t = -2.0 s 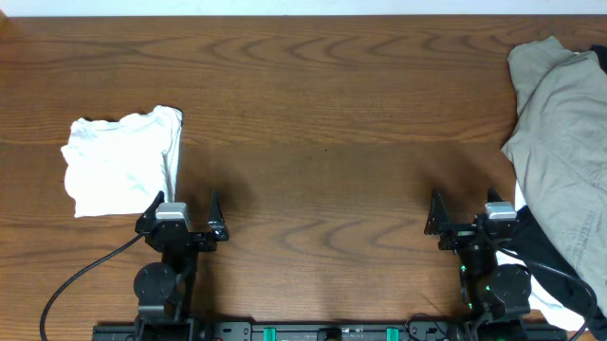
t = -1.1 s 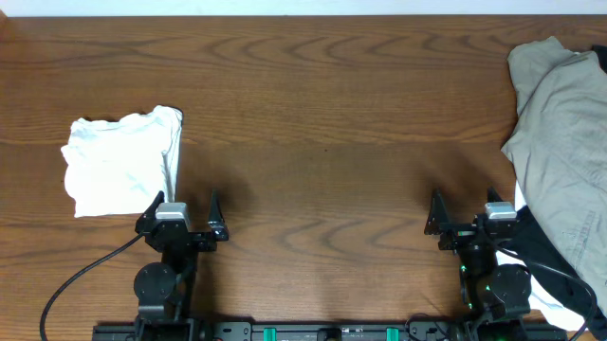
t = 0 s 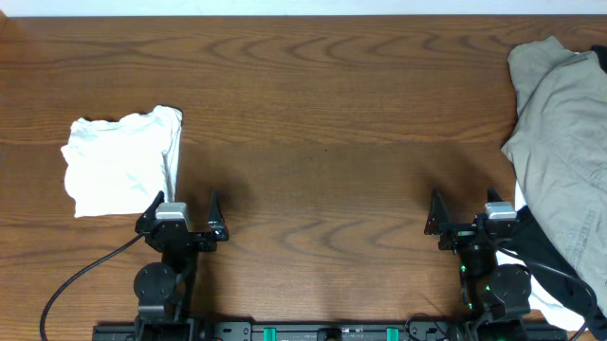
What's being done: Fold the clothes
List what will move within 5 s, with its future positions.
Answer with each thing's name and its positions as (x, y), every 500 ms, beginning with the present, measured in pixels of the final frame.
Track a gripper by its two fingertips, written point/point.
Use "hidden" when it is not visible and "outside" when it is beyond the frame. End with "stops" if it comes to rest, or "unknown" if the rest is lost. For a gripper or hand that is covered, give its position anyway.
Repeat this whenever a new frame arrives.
khaki shorts: (567, 152) (567, 152) (567, 152) (567, 152) (567, 152) (567, 152) (567, 152) (558, 151) (533, 150) (509, 148) (500, 145)
robot's left gripper: (163, 194)/(215, 194) (164, 195)/(214, 194) (154, 177)/(207, 173) (173, 156)/(225, 157) (176, 158)/(226, 158) stops
robot's right gripper: (436, 191)/(486, 189) (431, 194)/(480, 191) (443, 179)/(496, 181) (465, 162)/(519, 174) outside (602, 234)/outside outside (563, 209)/(590, 240) (543, 207)/(547, 211) (418, 133)/(443, 133) (465, 139)/(512, 152)

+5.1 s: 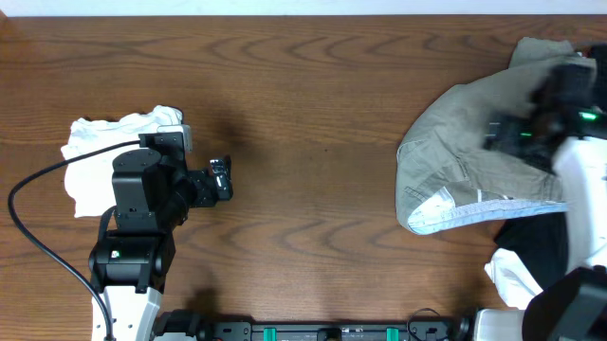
khaki shorts: (499, 145) (499, 145) (499, 145) (513, 143) (479, 131) (447, 129) (441, 130) (441, 130) (412, 123) (363, 112) (339, 106)
robot's left gripper: (180, 158)/(229, 158) (180, 158)/(229, 158) (180, 159)/(229, 159) (180, 159)/(229, 159) (180, 159)/(229, 159) (181, 159)/(230, 159) (232, 130)/(273, 131) (289, 136)/(319, 130) (310, 117)/(313, 116) (259, 56)/(260, 55) (236, 98)/(260, 75)
robot's right gripper: (499, 139)/(546, 159) (558, 173)/(600, 204) (548, 193)/(562, 205) (600, 131)/(600, 131) (417, 87)/(417, 87) (341, 118)/(363, 111) (436, 110)/(479, 108) (451, 146)/(497, 145) stops

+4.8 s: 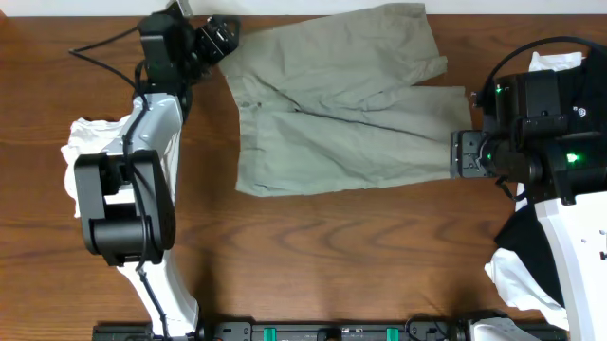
khaki shorts: (339, 106) (339, 106) (339, 106) (339, 106) (339, 106) (341, 114) (356, 128) stops
robot's left gripper: (218, 40)/(242, 23) (224, 146)/(255, 127) (214, 152)/(251, 142) (225, 170)/(262, 164) (250, 181)/(272, 180) (240, 198)/(240, 198) (228, 181)/(229, 180) (209, 168)/(239, 159) (223, 114)/(252, 106) (219, 87)/(244, 78) (218, 81)/(239, 71)
robot's right gripper: (453, 150)/(495, 149) (461, 150)/(507, 152) (459, 162)/(497, 168) (452, 170)/(475, 174) (464, 170)/(464, 170) (467, 177)/(467, 177) (494, 194)/(494, 194) (494, 191)/(494, 191) (489, 192)/(494, 194) stops

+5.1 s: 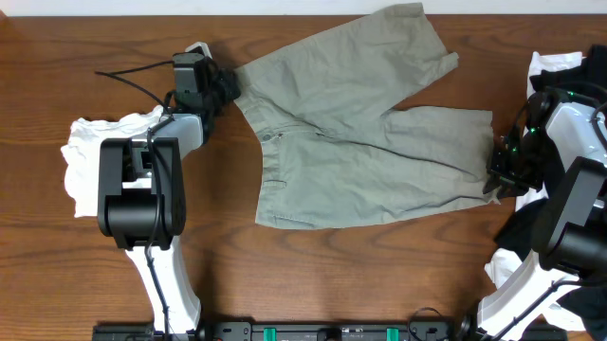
khaki shorts: (359, 131) (359, 131) (303, 93) (280, 108) (286, 159) (296, 191) (278, 160) (261, 137) (256, 124) (256, 118) (256, 116)
robot's left gripper: (222, 78)/(235, 72) (237, 77)/(238, 77) outside (294, 72)/(295, 73) (273, 71)/(274, 72) (260, 68)/(261, 69) (231, 30)/(232, 31) (216, 2)/(218, 2) outside outside outside
robot's right gripper: (486, 192)/(496, 196) (486, 192)/(497, 197) (489, 136)/(533, 155) (460, 129)/(506, 139) (398, 159)/(438, 155) (366, 183)/(398, 162) (371, 189)/(402, 165) (347, 183)/(380, 157) (320, 178)/(356, 150) (314, 166)/(355, 142) (329, 161)/(357, 151)

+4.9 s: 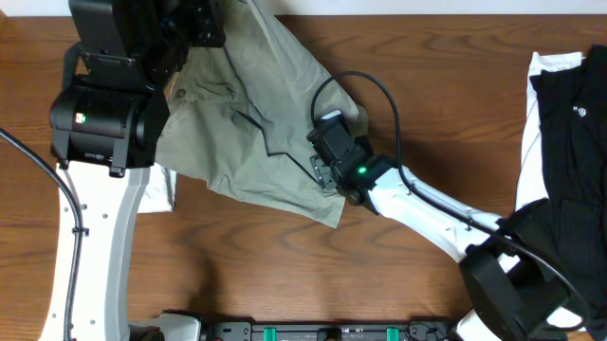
khaki shorts: (256, 117) (256, 115) (256, 115) (333, 112) (338, 132) (324, 140) (359, 70) (372, 47) (354, 93) (351, 115) (351, 153)
robot's left gripper: outside outside outside outside (169, 35)/(171, 35) (212, 6)/(214, 7) outside (206, 36)/(207, 36) (215, 94)/(216, 94) (190, 55)/(191, 55) (134, 93)/(135, 93)
robot's right gripper: (324, 162)/(355, 150) (336, 150)/(358, 146) (348, 145)/(348, 145) (506, 72)/(506, 72) (584, 69)/(584, 69) (500, 63)/(500, 63) outside (534, 52)/(534, 52) (498, 121)/(498, 121) (555, 65)/(555, 65) outside

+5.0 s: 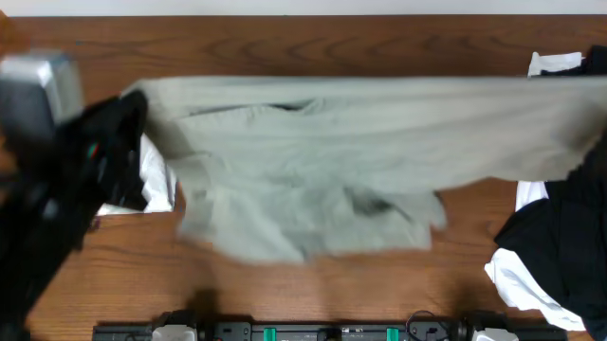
khaki shorts: (351, 153) (359, 165) (330, 138) (324, 131) (324, 131) (324, 131) (324, 131) (324, 131) (324, 131) (324, 131) (321, 134)
robot's left gripper: (134, 93)/(135, 93) (174, 32)/(175, 32) (208, 34)/(235, 31) (199, 65)/(236, 60) (185, 131)/(226, 124) (191, 158)/(229, 152) (205, 182)/(234, 176) (207, 181)/(234, 176) (196, 182)/(233, 171) (188, 184)/(222, 167) (200, 177)/(214, 168)
robot's right gripper: outside outside (504, 46)/(519, 48) (499, 78)/(517, 80) (457, 160)/(487, 165) (408, 191)/(426, 195) (422, 197)/(441, 202) (439, 185)/(466, 193) (432, 198)/(458, 207) stops

